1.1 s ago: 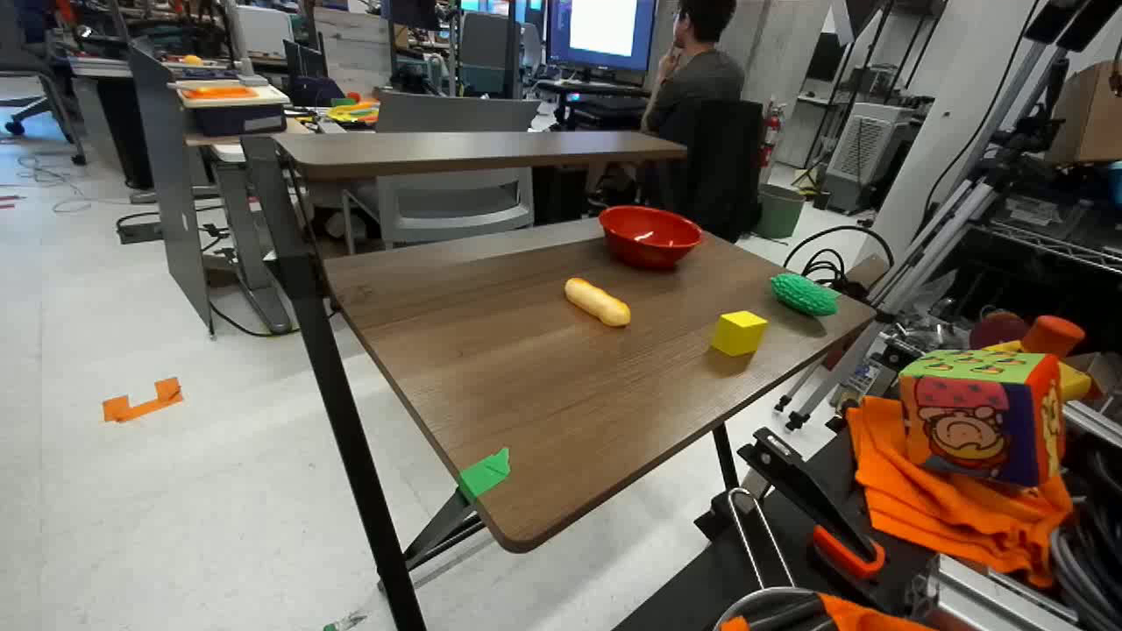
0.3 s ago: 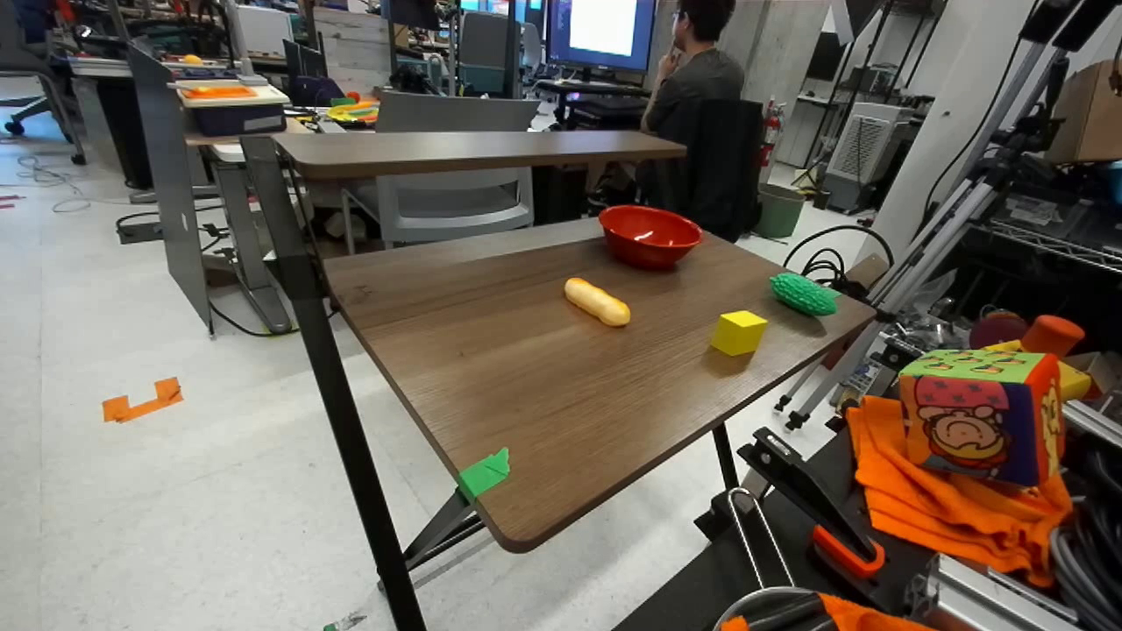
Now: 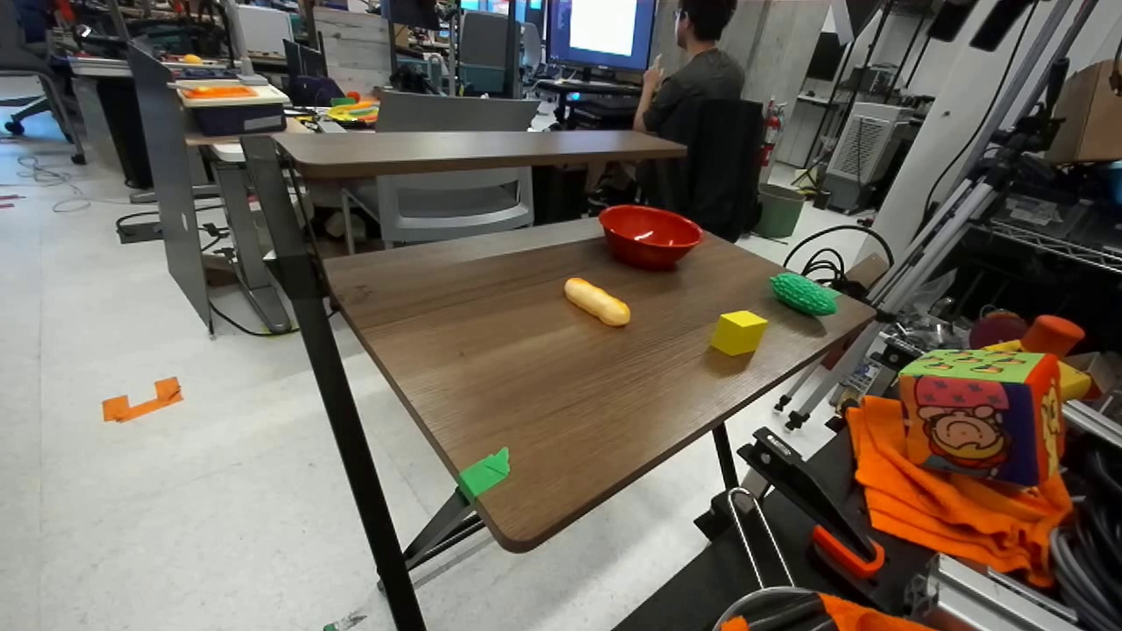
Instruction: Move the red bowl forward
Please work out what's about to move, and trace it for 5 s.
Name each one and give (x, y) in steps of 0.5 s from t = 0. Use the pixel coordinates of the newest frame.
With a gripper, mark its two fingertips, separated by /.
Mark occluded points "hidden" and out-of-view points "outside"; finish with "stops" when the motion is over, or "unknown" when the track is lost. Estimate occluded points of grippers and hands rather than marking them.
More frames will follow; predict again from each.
red bowl: (650, 237) (650, 237) (650, 237) (650, 237) (650, 237) (657, 239) (661, 238) (646, 219) (631, 200) (600, 266) (586, 325)
gripper: (983, 47)/(943, 39) (802, 90)/(753, 90) (717, 155)/(671, 161) (678, 201)/(631, 212) (667, 235)/(621, 249) (650, 257)/(627, 266) (636, 248)/(632, 250) (639, 215)/(636, 216) (610, 216)/(608, 219) (581, 289)/(581, 294) (631, 394)/(635, 402)

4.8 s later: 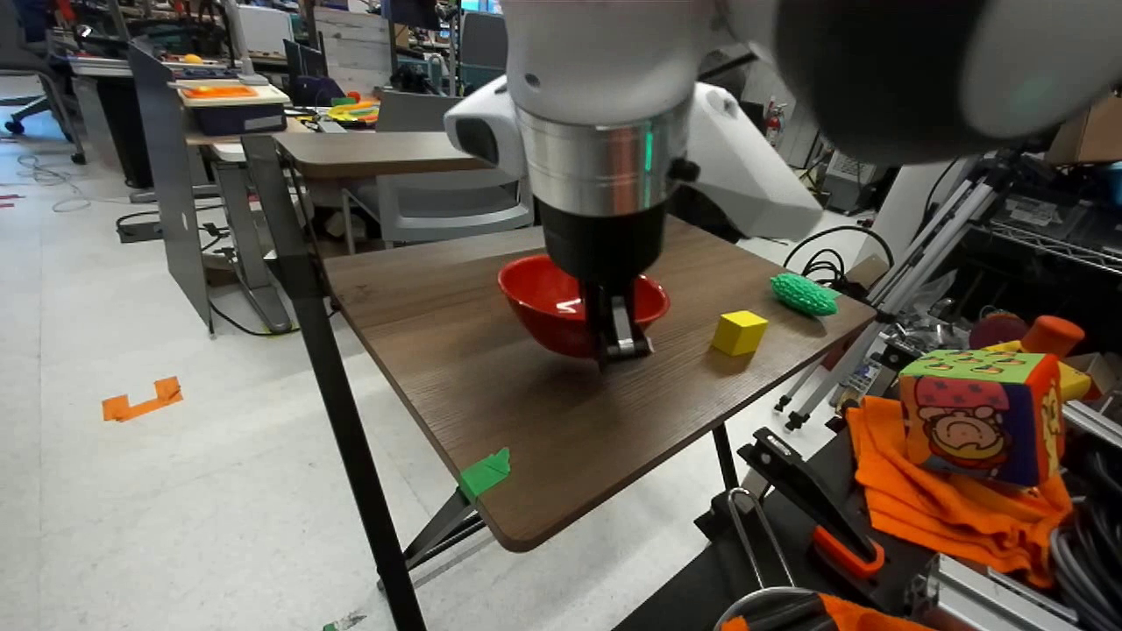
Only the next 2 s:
red bowl: (582, 305) (591, 355) (591, 366) stops
gripper: (601, 349)/(603, 356) (650, 411)/(654, 420) (638, 379)/(670, 431) (693, 337)/(752, 441) (765, 279)/(808, 374)

